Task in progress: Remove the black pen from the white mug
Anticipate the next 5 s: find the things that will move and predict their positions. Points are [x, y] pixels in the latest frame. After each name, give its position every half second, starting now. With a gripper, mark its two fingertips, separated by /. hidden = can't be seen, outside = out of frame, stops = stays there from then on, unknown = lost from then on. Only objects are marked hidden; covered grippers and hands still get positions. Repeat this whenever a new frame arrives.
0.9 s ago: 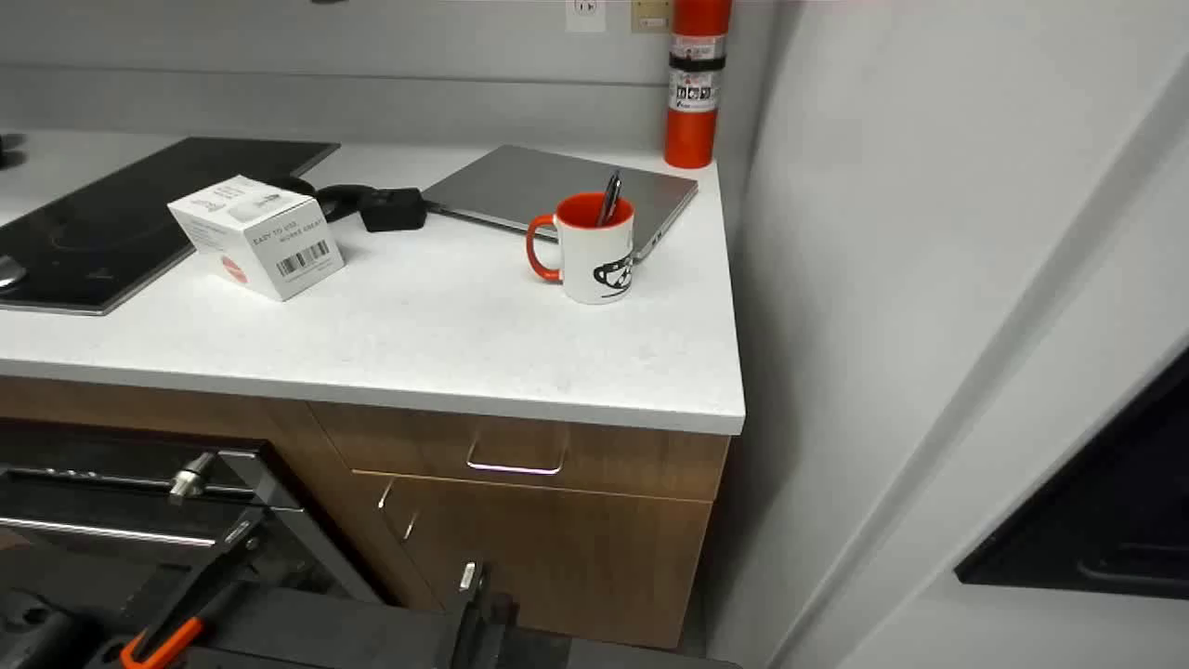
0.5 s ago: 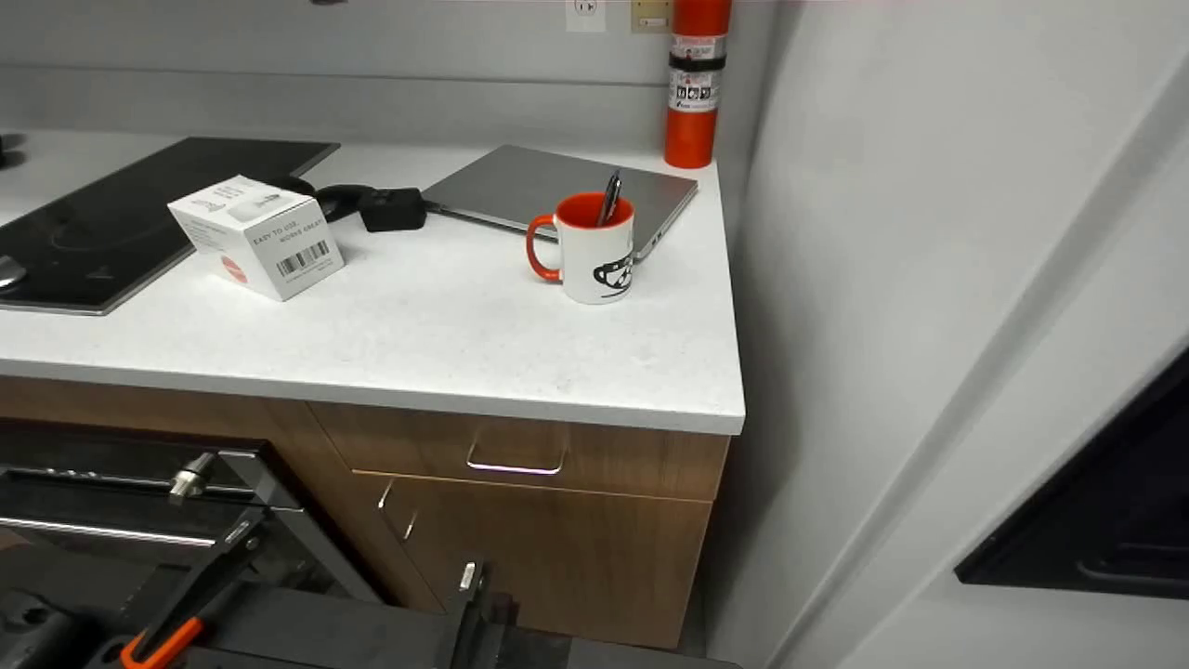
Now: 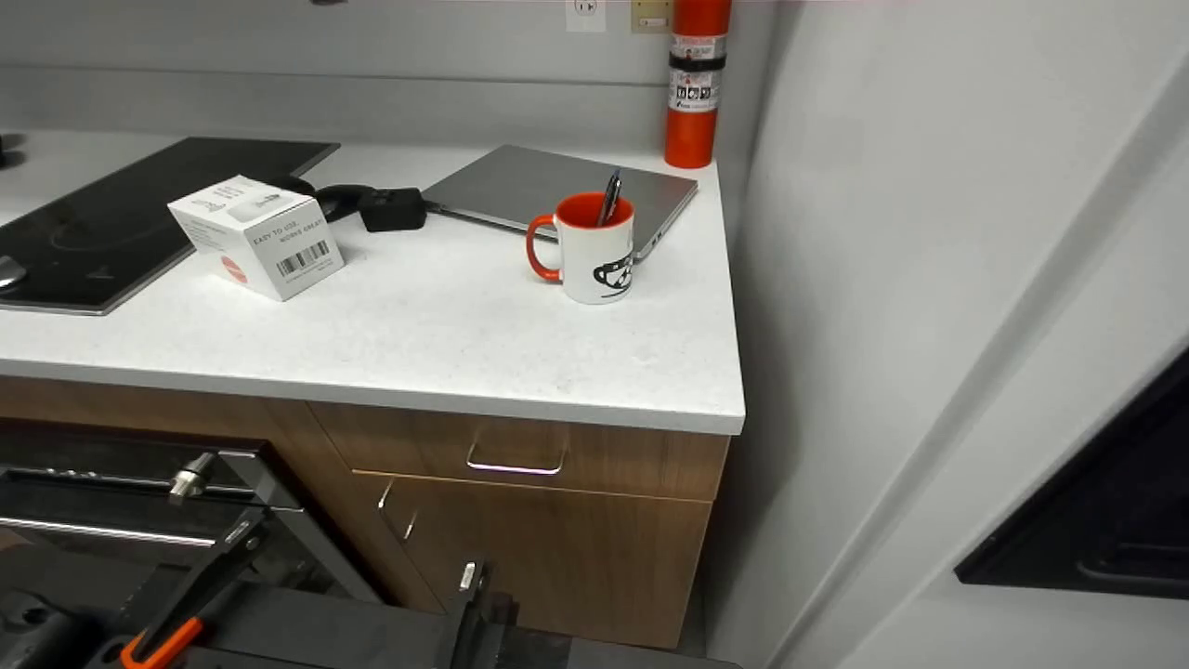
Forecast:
black pen: [600, 229] [600, 229] [600, 229] [600, 229] [600, 229] [600, 229] [600, 229] [600, 229] [603, 227] [605, 221] [595, 165]
black robot gripper: outside outside [386, 10]/[504, 35] [456, 83]/[560, 105] [525, 136]/[616, 155] [560, 158]/[641, 176] [565, 165]/[643, 184] [581, 177]/[633, 192] [606, 187]/[625, 192] [611, 180]/[626, 184] [595, 128]/[614, 132]

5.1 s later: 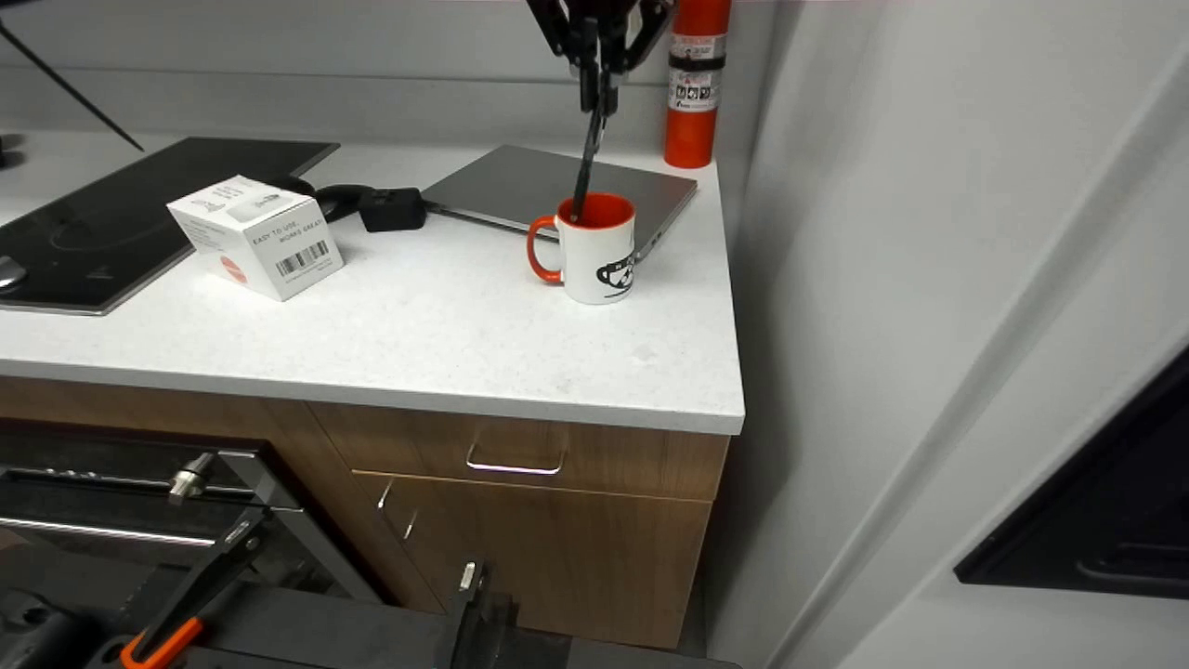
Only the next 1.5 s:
black pen: [591, 147] [499, 126] [466, 217] [483, 251]
black robot gripper: [589, 112]/[609, 115] [492, 76]/[513, 79] [462, 183]/[480, 185] [481, 225]/[498, 225]

